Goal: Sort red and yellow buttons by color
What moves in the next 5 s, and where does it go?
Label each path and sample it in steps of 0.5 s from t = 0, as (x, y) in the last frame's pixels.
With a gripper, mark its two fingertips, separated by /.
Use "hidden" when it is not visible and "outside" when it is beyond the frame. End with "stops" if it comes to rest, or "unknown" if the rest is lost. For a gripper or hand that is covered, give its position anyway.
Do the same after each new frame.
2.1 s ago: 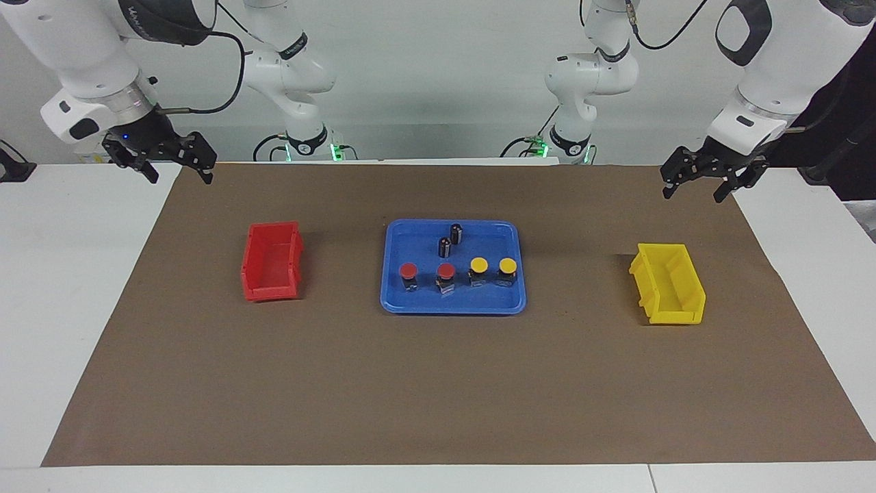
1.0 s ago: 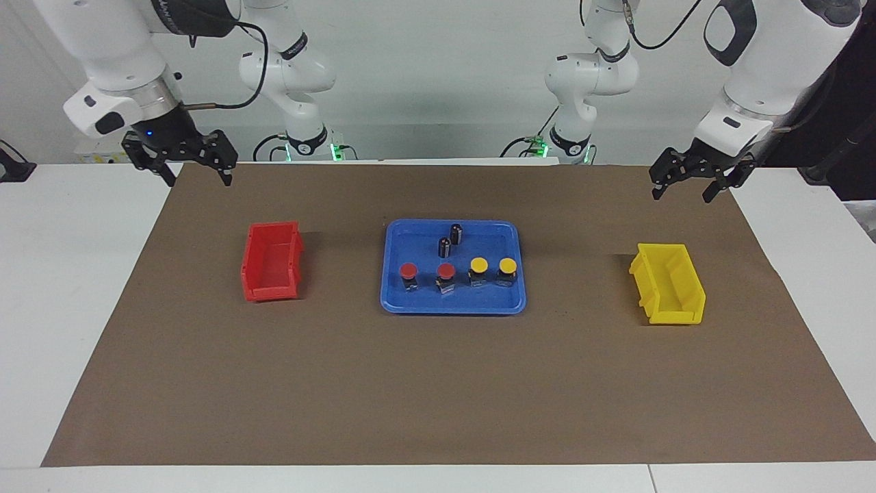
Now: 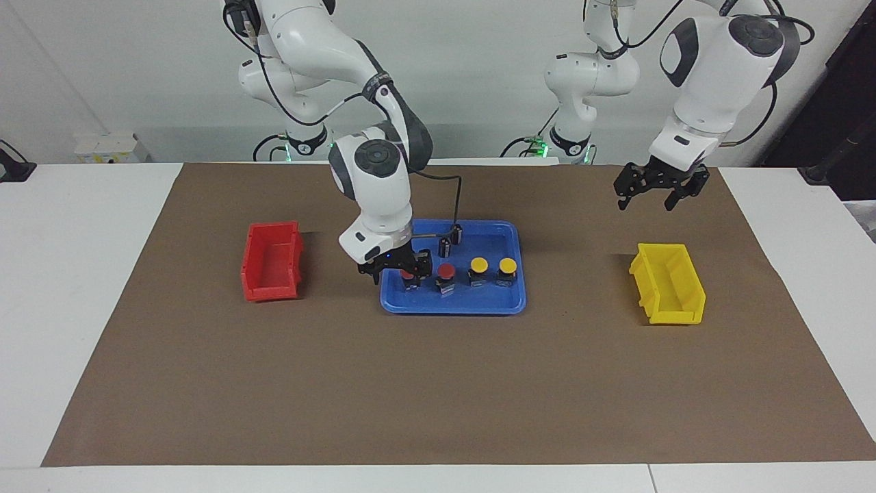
red push button: (409, 277) (409, 277) (409, 277) (397, 272) (344, 256) (258, 235) (261, 245) (270, 248) stops
yellow push button: (506, 273) (506, 273) (506, 273) (506, 273) (506, 273) (506, 273) (506, 273) (508, 271) (542, 263) (668, 262) (684, 267)
robot's left gripper: (624, 208)/(667, 208) (577, 225)/(615, 219) (579, 226)/(618, 220) (579, 228)/(618, 222) (539, 247)/(576, 241) (504, 263)/(539, 257) (494, 270)/(527, 263) (498, 276)/(515, 273) (526, 261)/(542, 258) (666, 262)/(683, 260) (678, 269)/(694, 267)
robot's right gripper: (378, 282)/(417, 284) (392, 278)/(423, 279) (394, 277)/(418, 278) (398, 277)/(415, 278) (320, 249)/(339, 250) (241, 231)/(259, 231) (249, 244)/(266, 244) (258, 246)/(275, 246) (260, 246)/(278, 245) (253, 241)/(277, 240) (346, 248)/(373, 247)

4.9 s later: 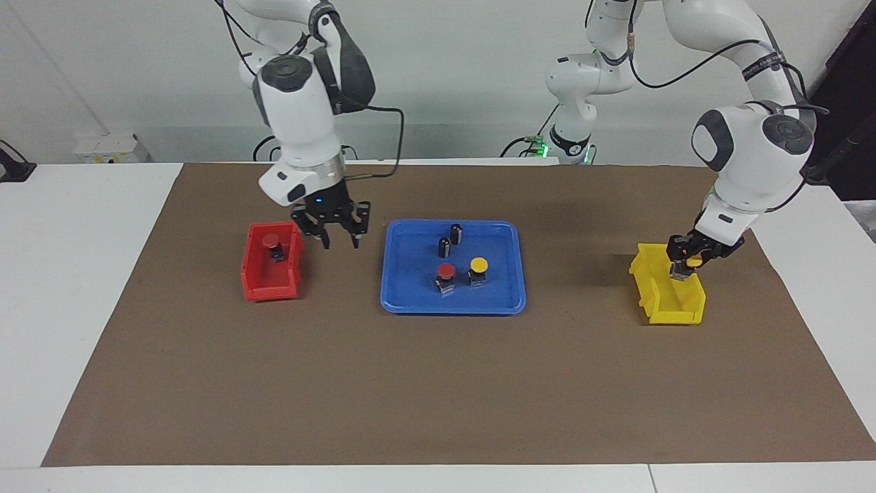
red push button: (446, 279) (446, 279) (446, 279) (446, 279) (392, 270) (296, 255) (257, 256) (262, 263) (271, 270) stops
yellow push button: (686, 267) (669, 270) stops
yellow push button: (478, 271) (478, 271) (478, 271) (478, 271) (478, 271) (478, 271) (478, 271) (478, 271) (483, 273) (546, 271) (655, 279)
robot's left gripper: (681, 268)/(697, 266) (661, 273)/(676, 272) (653, 274)/(677, 272) (663, 270)/(692, 268) (634, 257)/(676, 252) (511, 251)/(550, 245) (468, 262)/(505, 258) (460, 271)/(495, 266) (472, 276)/(486, 274) (518, 270)/(533, 267) (664, 279)/(681, 278)
robot's right gripper: (328, 246)/(355, 246) (422, 273)/(447, 273) (433, 274)/(458, 274) (433, 275)/(457, 274) (426, 281)/(443, 281) (280, 249)/(300, 250) (237, 250)/(255, 250) (253, 260)/(271, 259) (261, 267)/(278, 265) (255, 267)/(285, 264) (222, 238)/(266, 235)

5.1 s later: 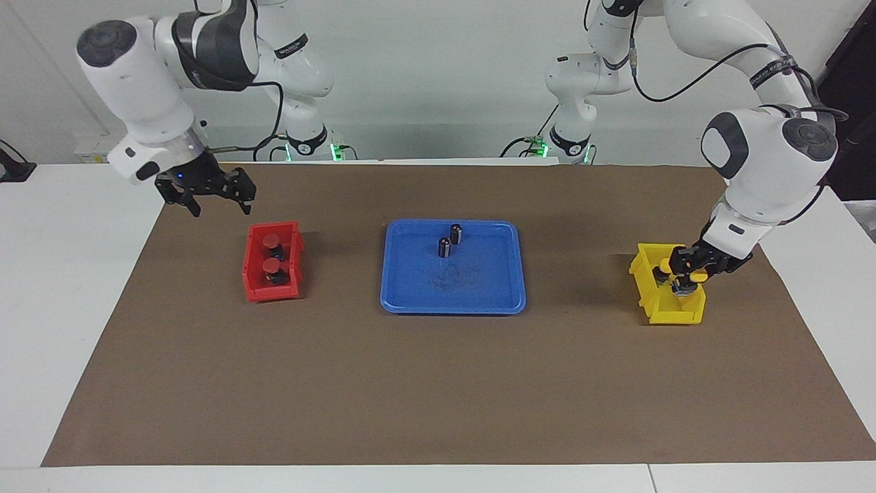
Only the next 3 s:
yellow push button: (690, 282) (688, 290) (678, 294) stops
robot's left gripper: (681, 281)/(698, 280) (680, 291)/(697, 291) (673, 294)/(688, 293) (670, 300)/(685, 299) (667, 300)/(686, 299) (673, 297)/(699, 295) (679, 259)/(723, 258)
robot's right gripper: (204, 218)/(250, 216) (162, 184)/(211, 184) stops

